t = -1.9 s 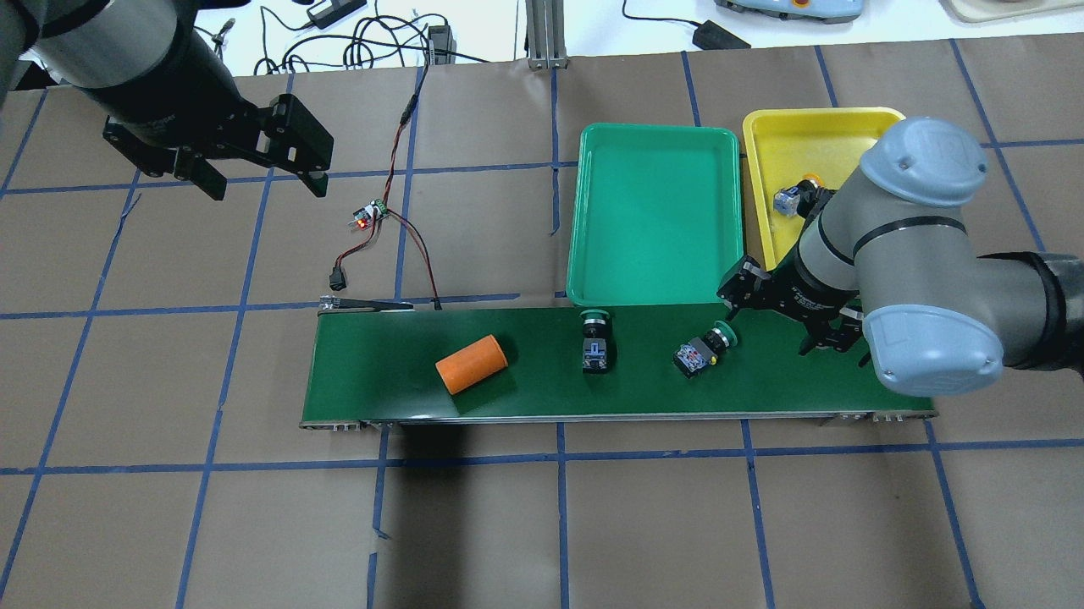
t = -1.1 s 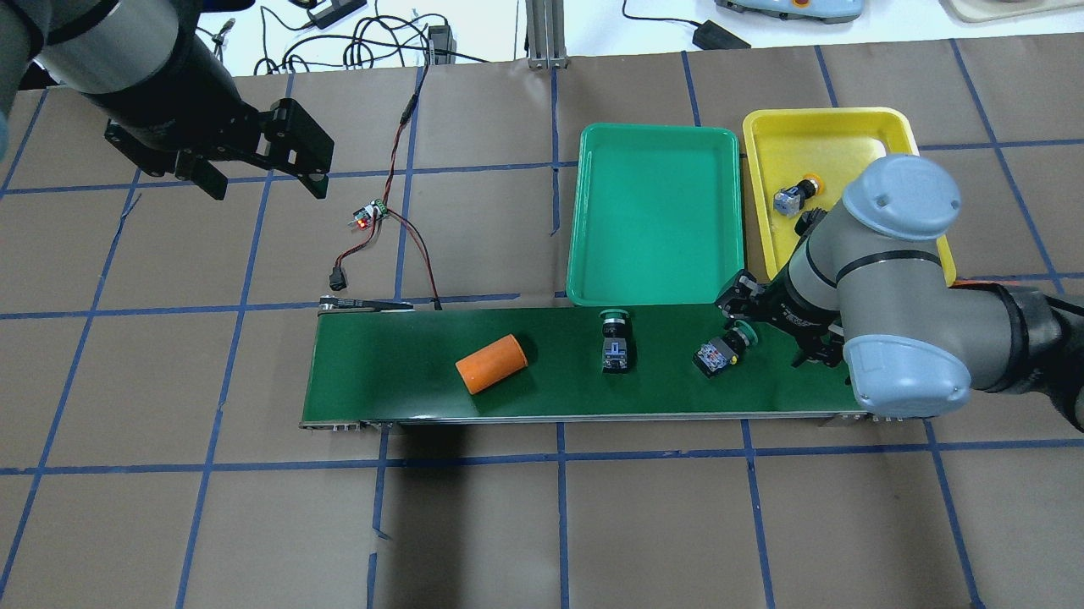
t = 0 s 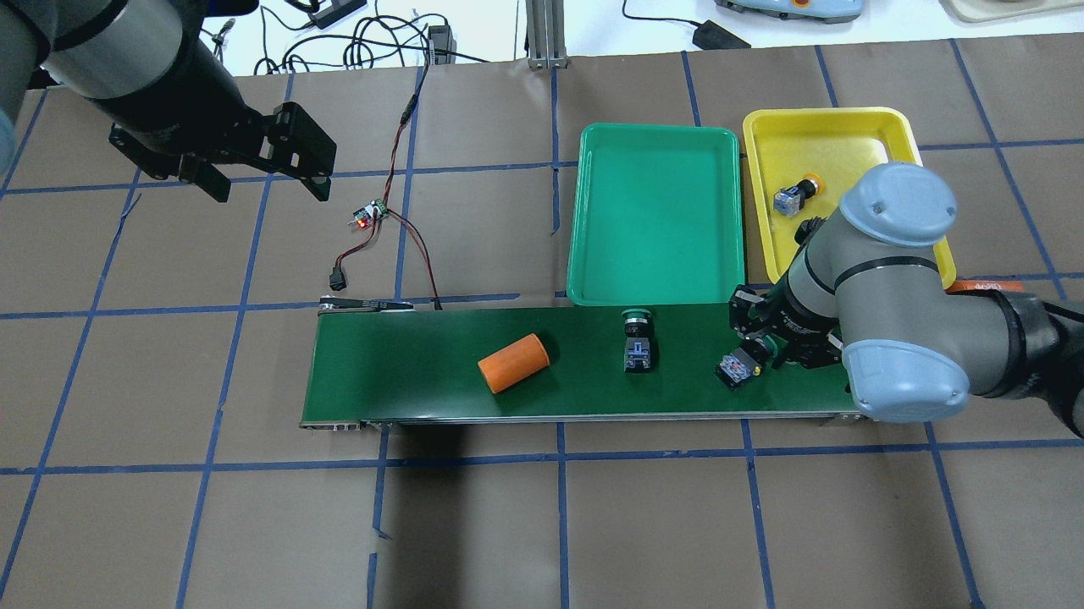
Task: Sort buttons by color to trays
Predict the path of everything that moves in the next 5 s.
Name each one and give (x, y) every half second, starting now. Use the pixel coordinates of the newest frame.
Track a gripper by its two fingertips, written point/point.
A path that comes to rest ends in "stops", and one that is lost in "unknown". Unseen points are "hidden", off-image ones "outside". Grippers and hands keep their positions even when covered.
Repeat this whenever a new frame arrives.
orange cylinder: (513, 364) (527, 362) (539, 362) (552, 362) (565, 362) (578, 360) (589, 360) (600, 360) (613, 359) (625, 359) (640, 359)
green push button: (747, 360) (750, 333) (738, 299) (724, 264) (716, 244) stops
green push button: (637, 340) (651, 340) (663, 339) (675, 339) (689, 338) (702, 338) (712, 338) (724, 336) (739, 329) (754, 322) (737, 255)
robot's right gripper: (745, 344)/(772, 360) (747, 307)/(773, 322) (732, 205)/(758, 220) (711, 184)/(762, 212) (711, 208)/(773, 240) (726, 281)/(792, 312) (694, 315)/(763, 338) (699, 324)/(768, 336) (730, 334)/(775, 341) (743, 317)/(767, 321) (731, 225)/(755, 230)

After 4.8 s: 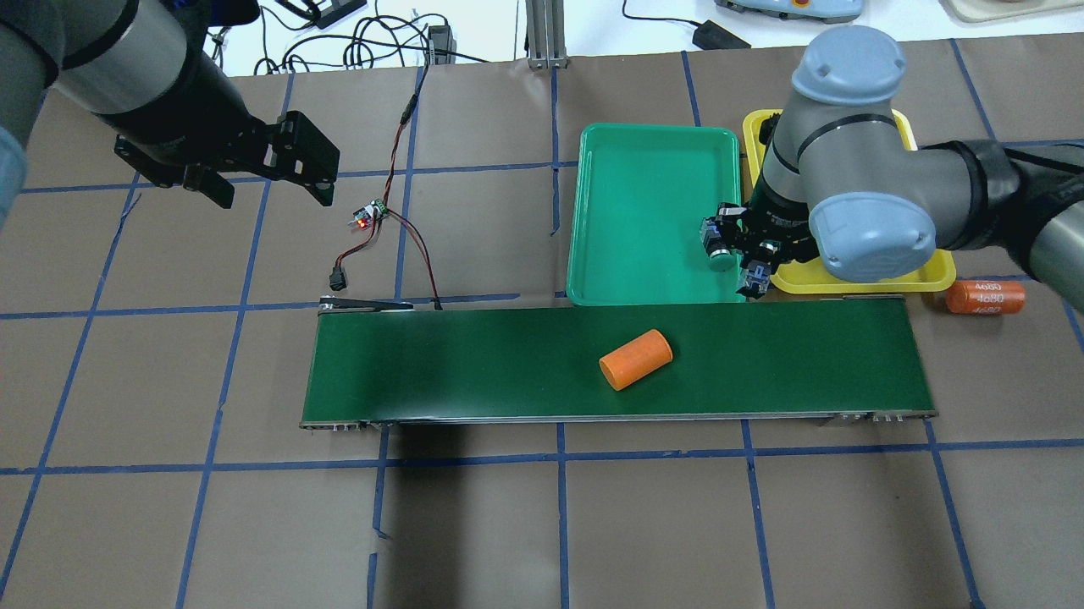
orange cylinder: (635, 359) (649, 359) (662, 359) (675, 359) (689, 357) (702, 357) (715, 357) (729, 357) (744, 356) (758, 356) (772, 355)
green push button: (757, 271) (702, 226) (671, 188) (663, 180) stops
robot's right gripper: (746, 262)/(770, 267) (698, 173)/(722, 180) (687, 161)/(744, 177) (710, 144)/(790, 160) (665, 124)/(763, 131) (674, 139)/(772, 127) (722, 133)/(822, 120) (737, 141)/(838, 132) (737, 145)/(837, 137) stops

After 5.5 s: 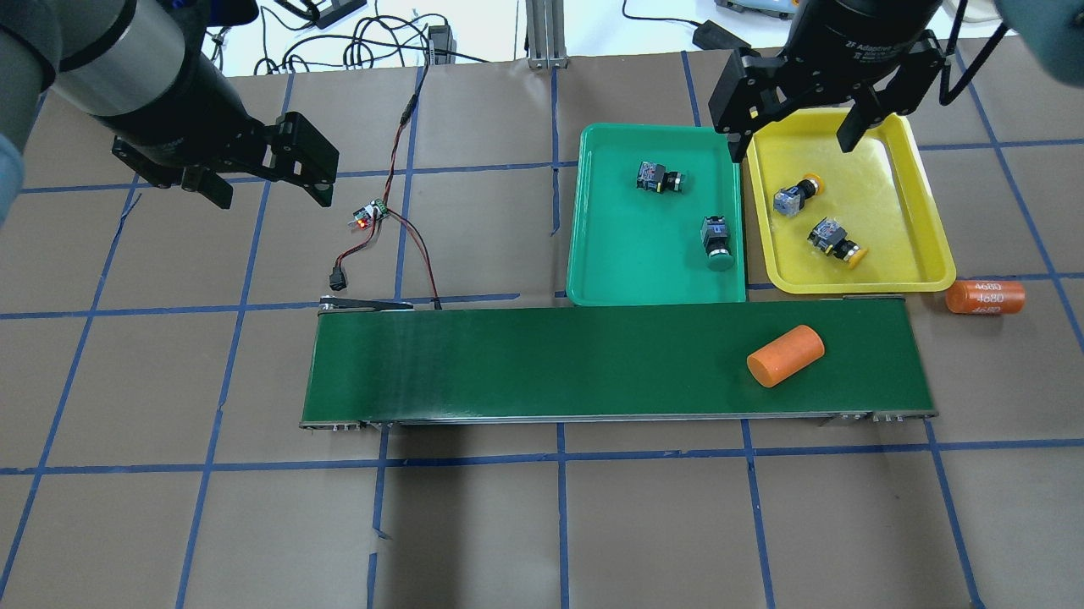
orange cylinder: (786, 355) (800, 355) (814, 355) (829, 354) (842, 354) (857, 354) (871, 352) (887, 352) (902, 352) (917, 353) (938, 355)

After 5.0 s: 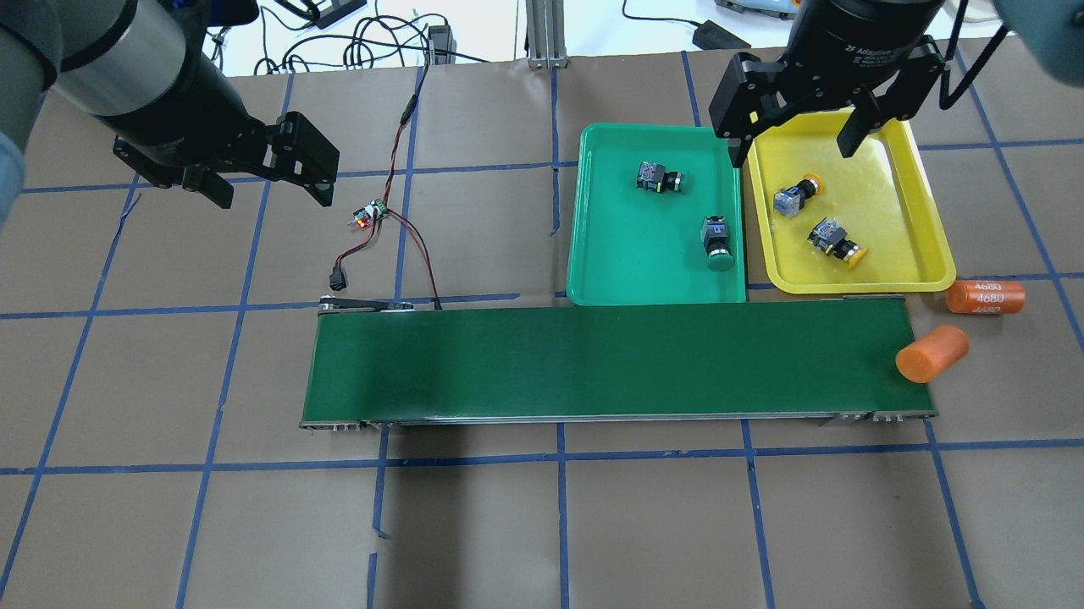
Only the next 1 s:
orange cylinder: (932, 354) (988, 357) (1002, 342)

